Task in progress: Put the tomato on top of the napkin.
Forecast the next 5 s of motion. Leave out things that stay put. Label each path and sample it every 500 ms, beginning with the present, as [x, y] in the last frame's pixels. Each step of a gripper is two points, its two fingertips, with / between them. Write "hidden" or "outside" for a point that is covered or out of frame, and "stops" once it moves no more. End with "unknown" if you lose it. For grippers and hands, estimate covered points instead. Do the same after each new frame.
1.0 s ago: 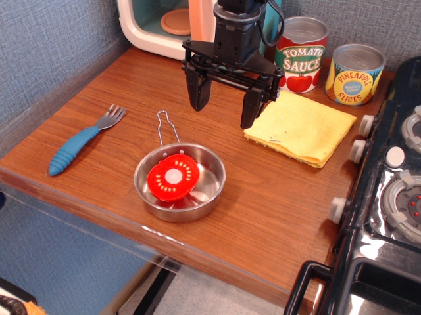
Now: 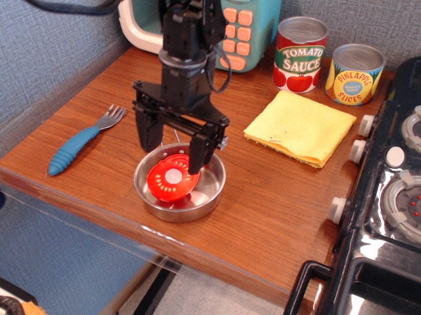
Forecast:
red toy tomato half: [173, 178] [174, 179] [178, 182] [186, 165] [194, 138] [237, 127] [280, 116] [281, 120] [281, 127] [276, 123] [275, 123]
small steel pan: [179, 179] [179, 178] [179, 177] [177, 182] [172, 190] stops
black robot gripper: [149, 151]/[193, 173] [143, 177]/[185, 201] [157, 181]/[197, 204] [171, 162]/[204, 179] [184, 136]/[214, 146] [224, 127]/[253, 134] [264, 117]/[292, 122] [266, 116]/[304, 126] [266, 114]/[312, 125] [230, 98]/[279, 111] [186, 120]/[233, 138]

